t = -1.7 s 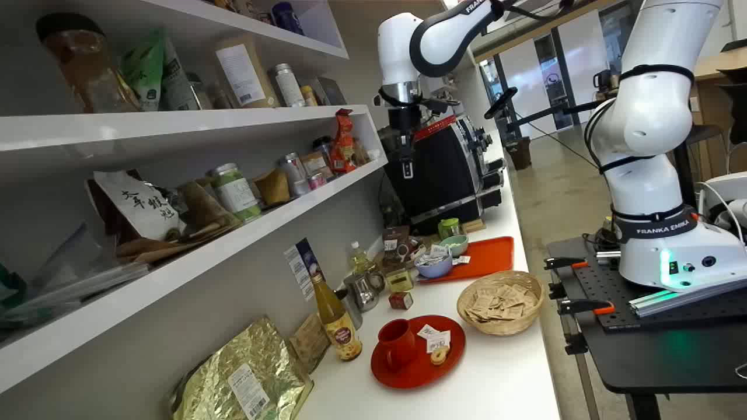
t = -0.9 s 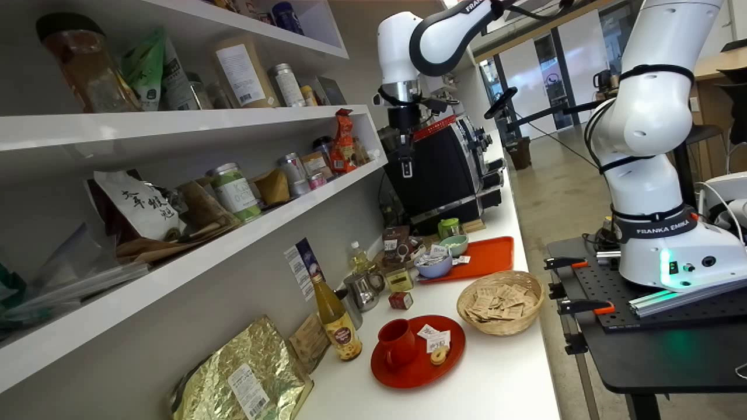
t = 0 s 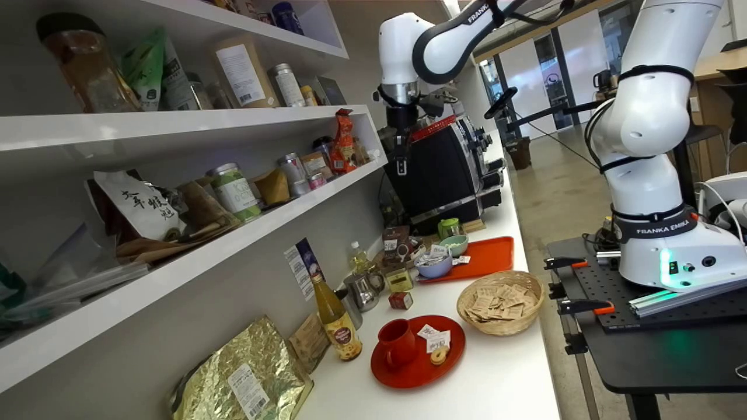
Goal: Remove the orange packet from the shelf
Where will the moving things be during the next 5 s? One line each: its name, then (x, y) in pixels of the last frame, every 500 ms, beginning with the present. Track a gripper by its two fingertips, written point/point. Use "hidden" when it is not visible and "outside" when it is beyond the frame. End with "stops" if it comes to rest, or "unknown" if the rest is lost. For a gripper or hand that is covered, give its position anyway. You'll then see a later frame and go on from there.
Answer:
gripper: (405, 162)/(401, 174) (391, 154)/(383, 169) (375, 148)/(363, 165) (359, 143)/(342, 158) (350, 134)/(332, 148) (350, 130)/(331, 144) (354, 129)/(335, 142) (352, 124)/(333, 137) (351, 128)/(333, 139) (344, 133)/(337, 137) (341, 134)/(340, 135)

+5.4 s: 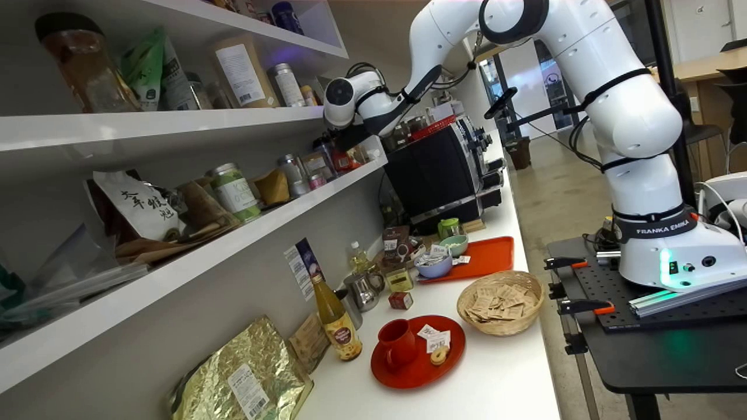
orange Tim Hortons packet: (340, 146) (344, 144) (348, 137) (338, 169) (335, 215) (337, 263) (340, 312) (346, 328) (353, 345) (344, 364) (332, 383)
gripper: (338, 134)/(338, 134) (336, 129)/(336, 129) (340, 118)/(340, 118) (329, 148)/(329, 148) (321, 204)/(321, 204) (325, 251)/(325, 252) (340, 284)/(340, 285) (349, 296)/(349, 297) (356, 319)/(356, 319) (336, 346)/(336, 346) (325, 372)/(326, 373)

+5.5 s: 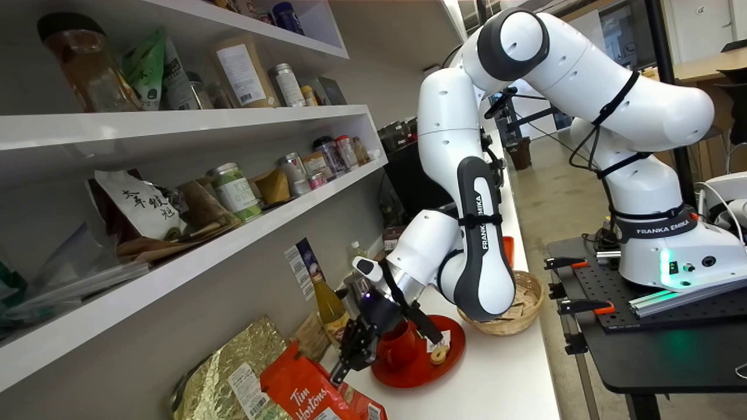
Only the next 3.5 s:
orange Tim Hortons packet: (320, 404) (331, 404) (343, 404) (350, 403) stops
gripper: (331, 381)/(331, 382) (347, 391)/(348, 393) (356, 396)/(356, 397) (374, 393)/(383, 408) (376, 350)/(393, 375) (400, 327)/(417, 341) (385, 258)/(392, 264) (391, 233)/(396, 235)

